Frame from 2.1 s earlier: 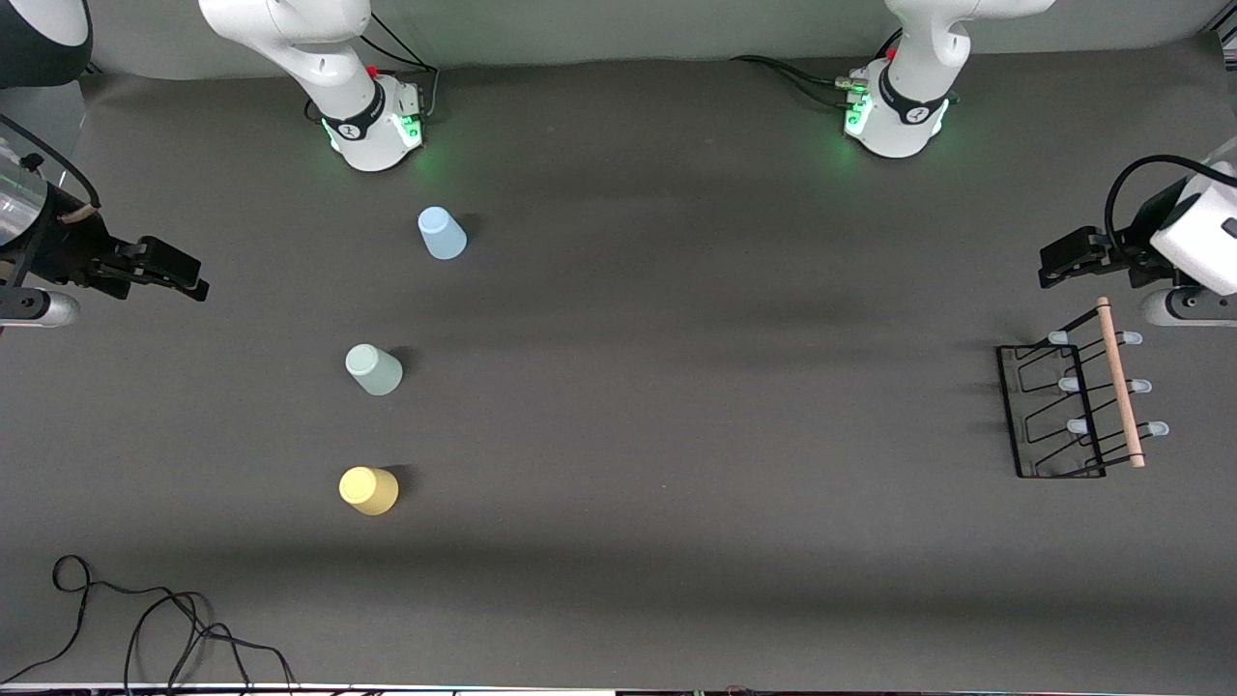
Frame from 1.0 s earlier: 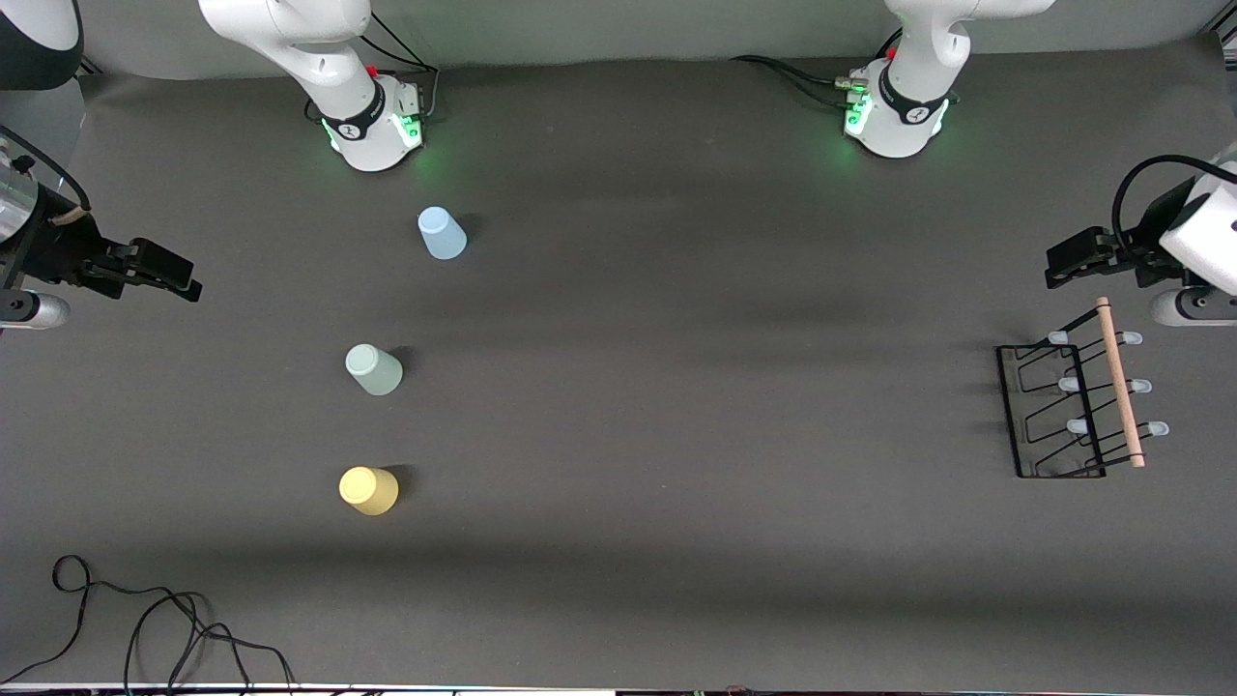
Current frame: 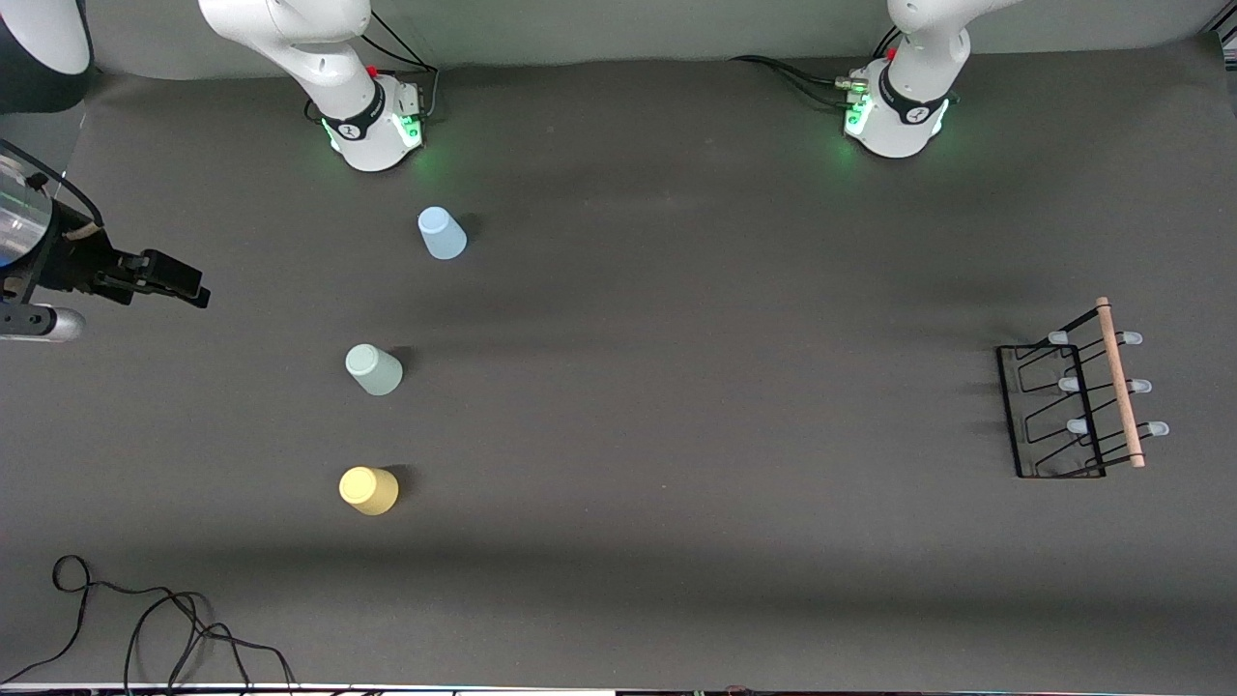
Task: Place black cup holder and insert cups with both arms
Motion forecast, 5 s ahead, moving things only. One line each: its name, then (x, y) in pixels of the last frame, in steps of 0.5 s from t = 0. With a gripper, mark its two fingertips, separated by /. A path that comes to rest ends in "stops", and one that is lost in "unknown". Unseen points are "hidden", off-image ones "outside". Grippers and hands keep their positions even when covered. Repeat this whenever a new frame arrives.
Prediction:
black wire cup holder with wooden handle: (1079, 398) (1079, 398) (1079, 398) (1079, 400) (1134, 390) (1160, 371) (938, 358) (737, 347) (646, 345) (584, 346) (584, 350)
pale green cup: (373, 369) (373, 369) (373, 369) (373, 369) (373, 369) (376, 368) (361, 363) (339, 365) (371, 355) (418, 342) (444, 327)
robot's left gripper: outside (1139, 333)/(1210, 336) (1086, 364)/(1147, 365) (1107, 371)/(1122, 371) (1166, 365)/(1177, 365) (1235, 326)/outside (973, 332)/(986, 331) (728, 298)/(740, 296) (600, 278)/(610, 277) (568, 311)/(578, 310) (564, 321)/(591, 318)
robot's right gripper: (134, 298)/(205, 301) (174, 333)/(239, 336) (260, 361)/(317, 361) (323, 373)/(374, 372) (344, 371)/(392, 368) (351, 364)/(391, 363) (338, 355)/(372, 355) (314, 361)/(350, 360) (312, 362)/(352, 365) (388, 332)/(428, 336) (411, 318)/(452, 320)

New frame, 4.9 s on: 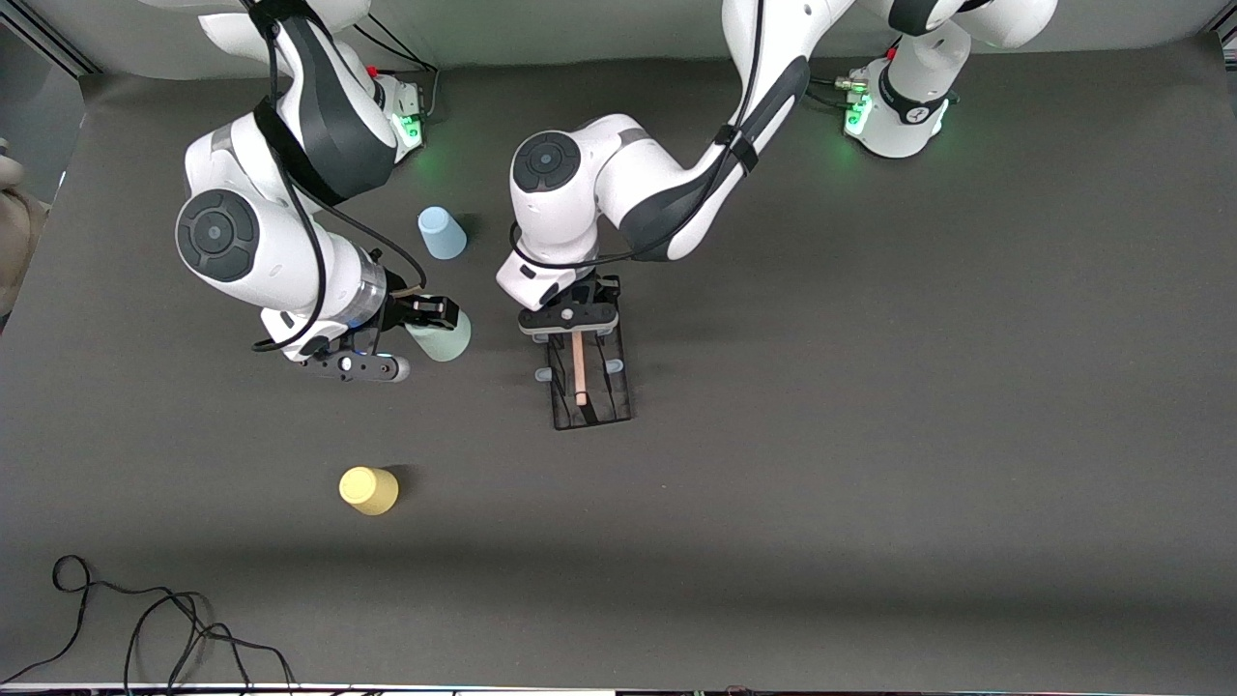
pale green cup: (437, 331) (496, 301) (516, 299) (527, 302) stops
yellow cup: (369, 489) (369, 489) (369, 489) (369, 489) (369, 489) (369, 489) (369, 489) (382, 481) (437, 442) (493, 403) (530, 380)
robot's left gripper: (564, 319)/(586, 317) (638, 342)/(704, 339) (876, 324)/(944, 327) (1019, 293)/(1093, 295) (1041, 253)/(1122, 255) stops
robot's right gripper: (409, 320)/(450, 322) (463, 294)/(503, 296) (500, 276)/(538, 279) (491, 285)/(534, 289) (394, 373)/(445, 377) (315, 460)/(363, 463) (326, 479)/(372, 483) (342, 484)/(376, 487) (367, 460)/(404, 463) (487, 377)/(526, 384) (505, 362)/(544, 368)

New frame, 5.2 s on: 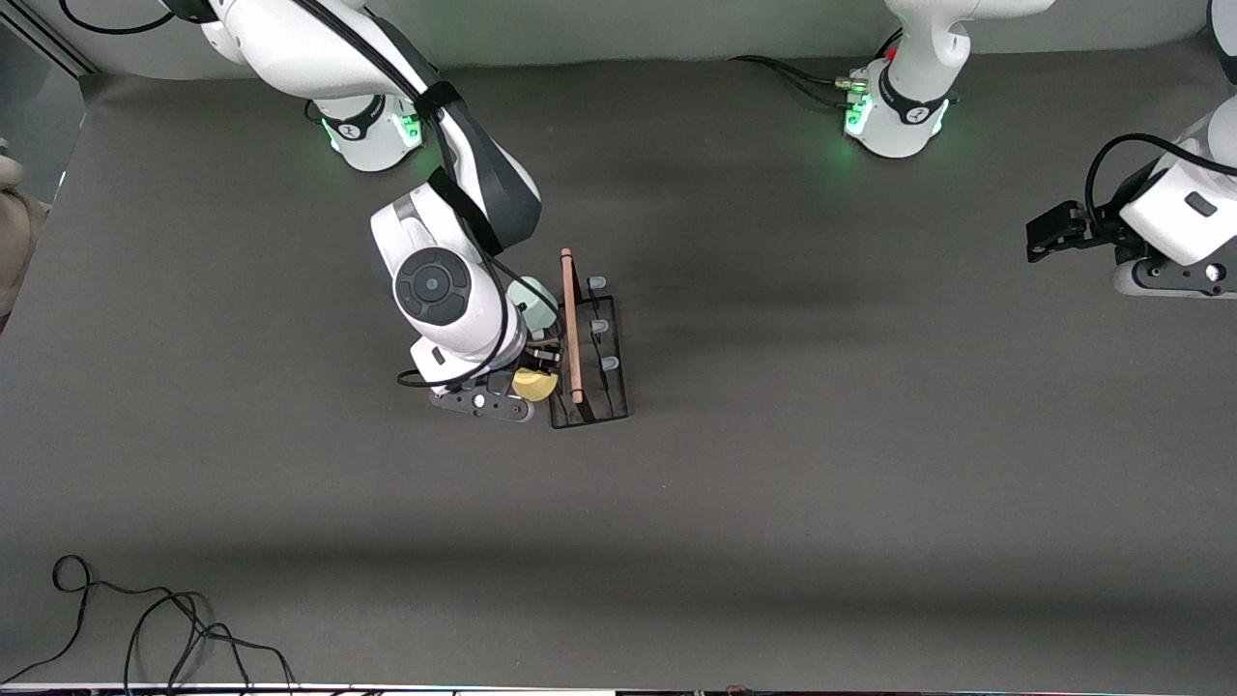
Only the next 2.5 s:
robot's right gripper: (508, 362)/(546, 369) (477, 375)/(532, 387) (373, 373)/(434, 389) (258, 358)/(324, 364) (166, 287)/(236, 289) (166, 273)/(235, 277)

